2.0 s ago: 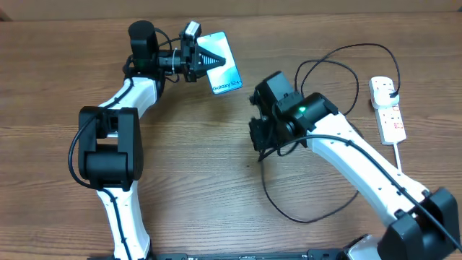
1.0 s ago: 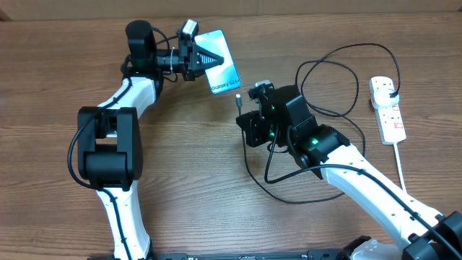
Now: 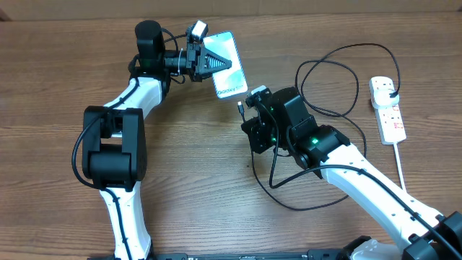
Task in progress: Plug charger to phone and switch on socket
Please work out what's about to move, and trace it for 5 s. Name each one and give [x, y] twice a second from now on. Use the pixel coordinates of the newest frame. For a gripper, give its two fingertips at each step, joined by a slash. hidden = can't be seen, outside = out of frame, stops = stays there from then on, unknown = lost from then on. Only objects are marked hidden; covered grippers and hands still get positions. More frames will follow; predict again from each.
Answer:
blue Galaxy smartphone: [225, 64] [235, 69] stops
robot's left gripper: [230, 64]/[230, 64] [240, 68]/[240, 68] stops
robot's right gripper: [245, 126]/[245, 126] [245, 124]/[245, 124] [245, 124]/[245, 124] [245, 124]/[245, 124] [245, 124]/[245, 124] [244, 122]/[244, 122] [244, 122]/[244, 122] [244, 122]/[244, 122] [244, 122]/[244, 122] [244, 117]/[246, 116] [241, 114]/[247, 111]

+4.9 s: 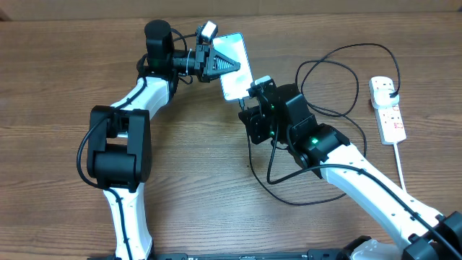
blue Galaxy smartphone: [233, 66] [232, 66] [230, 60] [234, 55] [258, 60] [267, 81] [243, 108] [239, 116] [240, 117] [241, 120] [242, 121]
robot's left gripper: [239, 66]/[239, 66] [239, 66]/[239, 65] [238, 61]/[238, 61] [239, 56]/[239, 56] [263, 43]/[263, 43] [277, 89]/[277, 89] [245, 113]/[245, 113] [242, 115]/[243, 115] [243, 118]/[245, 118] [244, 121]/[246, 120] [242, 122]/[247, 120]
robot's right gripper: [242, 115]/[249, 111] [242, 109]/[243, 109] [241, 103]/[241, 103] [233, 104]/[247, 97] [250, 82]/[284, 69] [264, 76]/[301, 66] [264, 70]/[301, 60] stops

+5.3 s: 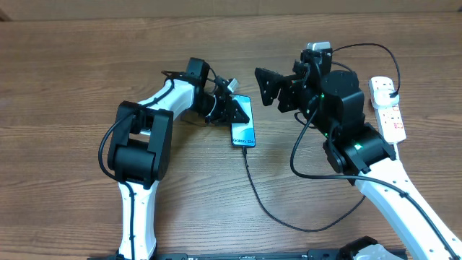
robot's left gripper: [241, 121]/[247, 120] [237, 120]/[248, 118] [231, 116]/[252, 113] [227, 112]/[250, 111] [190, 96]/[217, 92] [146, 45]/[178, 41] [122, 33]/[160, 29] [113, 33]/[153, 29] [112, 38]/[152, 34] [111, 44]/[151, 40] [109, 46]/[150, 42]
robot's right gripper: [259, 72]/[295, 65] [261, 70]/[296, 65] [262, 77]/[297, 72] [286, 70]/[295, 69] [373, 92]/[374, 92] [414, 111]/[414, 111] [405, 110]/[405, 110] [400, 106]/[400, 106] [397, 107]/[397, 107] [396, 107]/[396, 107] [392, 108]/[392, 108]

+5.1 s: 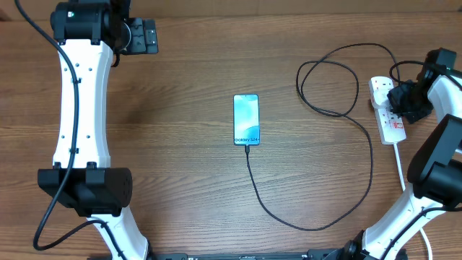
robot's left gripper: [109, 46]/[150, 42] [96, 45]/[142, 41] [99, 52]/[151, 52] [88, 125]/[138, 120] [98, 147]/[145, 142] [104, 181]/[149, 177] stops
robot's right gripper: [391, 109]/[391, 109] [371, 113]/[371, 113] [402, 68]/[402, 68] [422, 83]/[422, 83] [448, 176]/[454, 178] [415, 176]/outside [412, 164]/outside [406, 144]/[443, 166] [381, 135]/[416, 148] [363, 138]/[396, 148] [358, 141]/[393, 150]

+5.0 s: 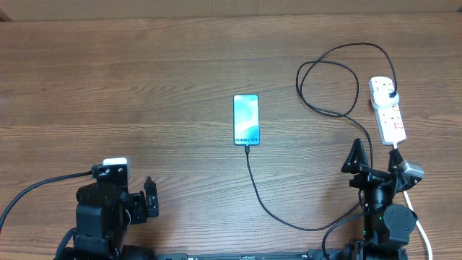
robot's left gripper: [105, 184]/[149, 180] [105, 184]/[149, 180] [105, 184]/[149, 180] [99, 172]/[142, 164] [103, 157]/[143, 149] [113, 155]/[153, 152] stops
robot's right gripper: [358, 141]/[393, 150] [357, 141]/[393, 150] [357, 141]/[393, 150] [357, 141]/[393, 150] [357, 141]/[393, 150] [357, 141]/[393, 150] [357, 141]/[393, 150] [357, 141]/[393, 150] [356, 141]/[391, 149] [334, 145]/[373, 143] [333, 145]/[374, 143]

